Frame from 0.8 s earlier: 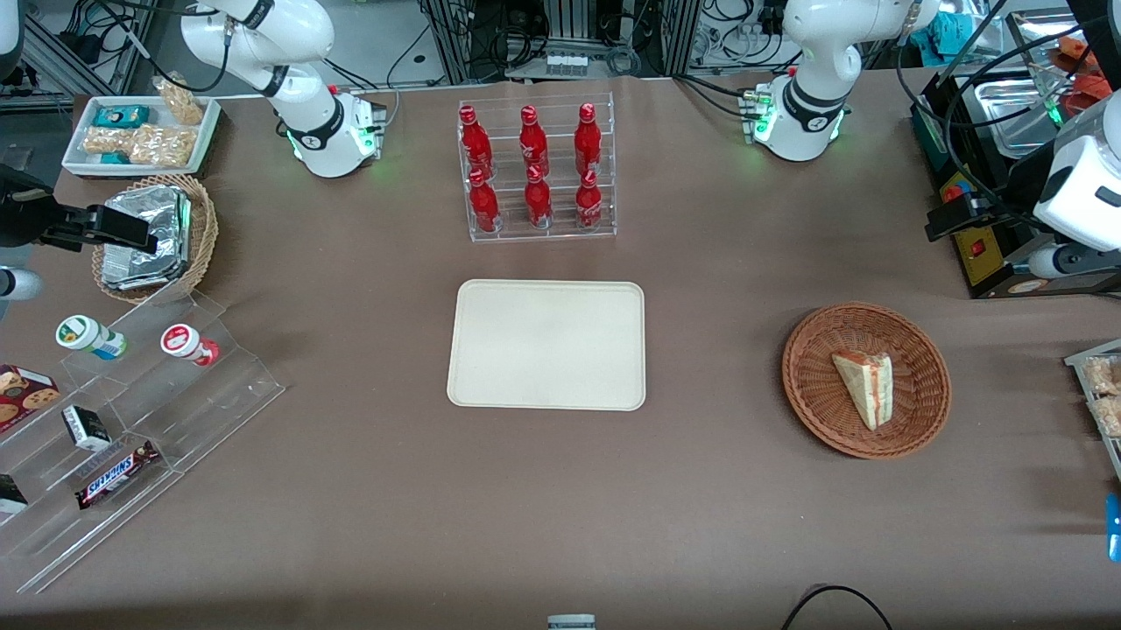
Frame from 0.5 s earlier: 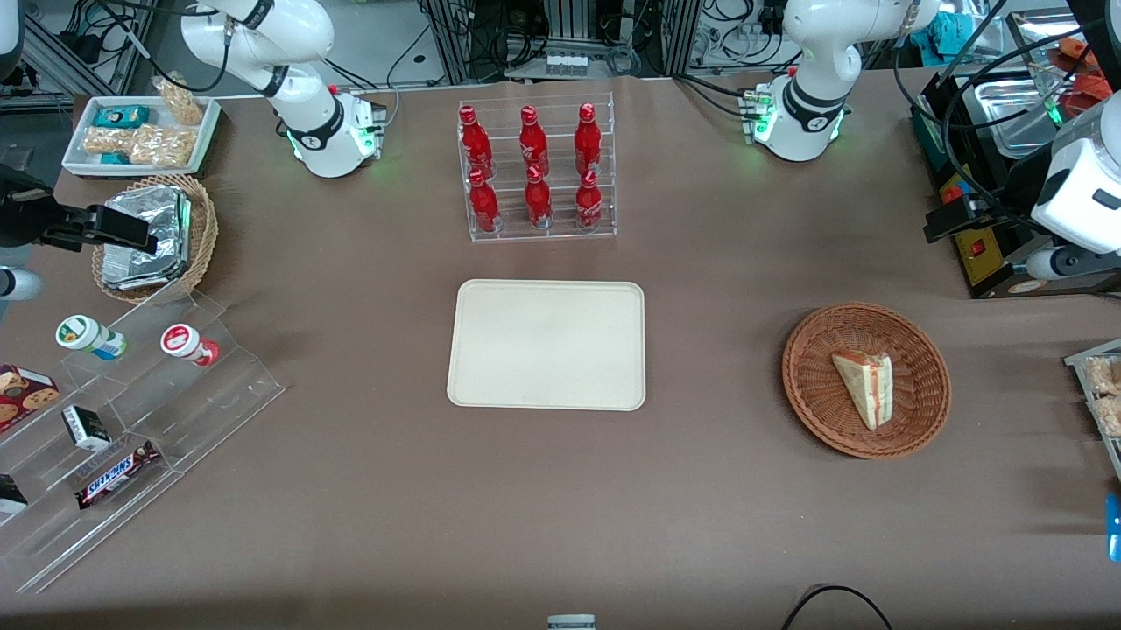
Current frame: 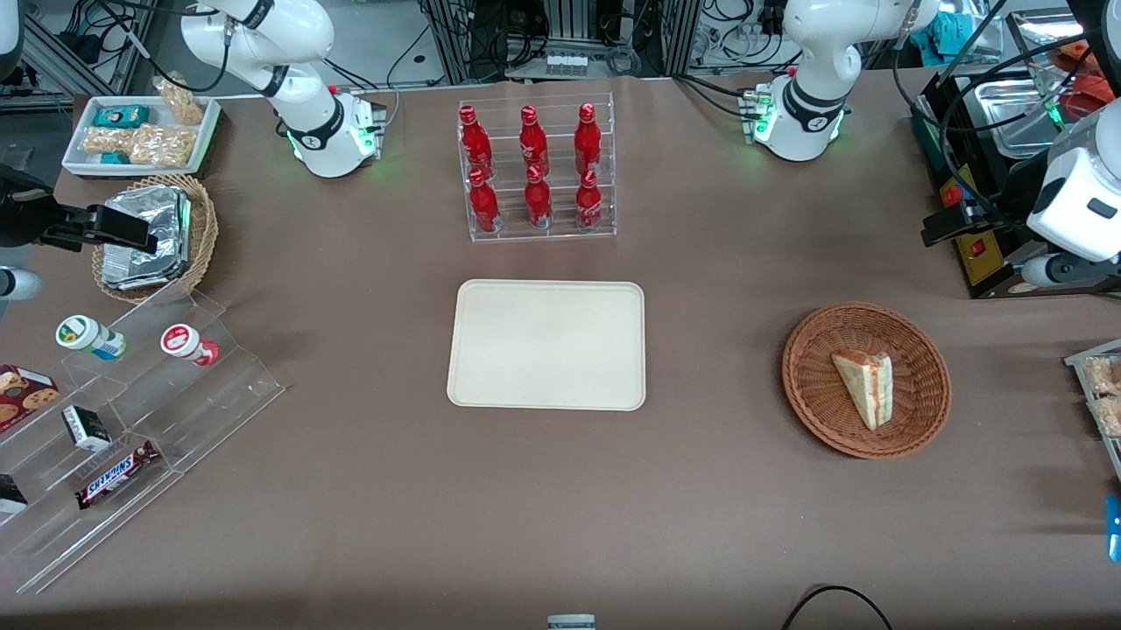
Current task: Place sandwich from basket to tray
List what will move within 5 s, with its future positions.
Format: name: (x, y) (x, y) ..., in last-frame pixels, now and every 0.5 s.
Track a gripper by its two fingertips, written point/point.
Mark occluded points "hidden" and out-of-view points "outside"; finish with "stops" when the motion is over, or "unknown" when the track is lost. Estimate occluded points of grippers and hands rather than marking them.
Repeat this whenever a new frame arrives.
triangular sandwich: (865, 385) (865, 385) (865, 385) (865, 385) (865, 385) (865, 385) (865, 385) (865, 385) (852, 381) (766, 360) (679, 340)
gripper: (927, 239)/(996, 225) (920, 244)/(986, 226) (908, 245)/(972, 226) (883, 315)/(934, 296) (849, 345)/(894, 331) (850, 362)/(894, 348) (843, 375)/(884, 360) (852, 375)/(865, 370) (850, 366)/(862, 362) (759, 321)/(767, 319) (659, 304)/(667, 303)

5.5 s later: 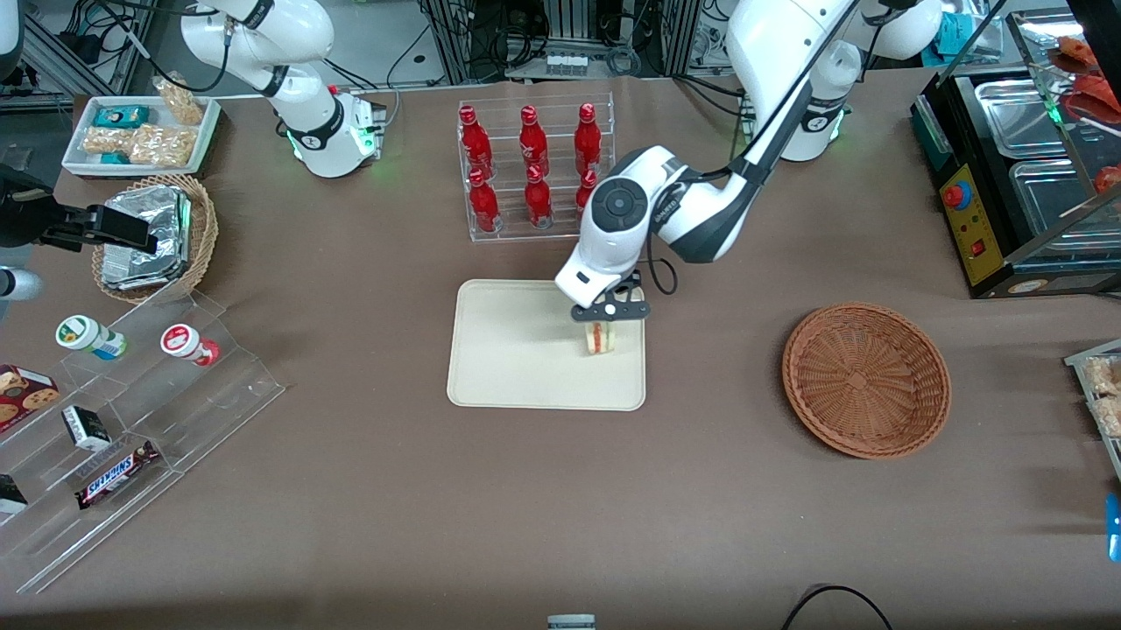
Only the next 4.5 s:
triangular sandwich: (599, 320) (584, 321) (570, 322) (558, 321) stops
gripper: (594, 297)/(602, 297) (552, 290)/(560, 289) (550, 297)/(561, 296) (535, 301)/(575, 295) (557, 304)/(604, 293) (686, 283)/(742, 264) (857, 251)/(922, 232) (902, 215)/(971, 194) (888, 209)/(959, 190) (884, 203)/(956, 187)

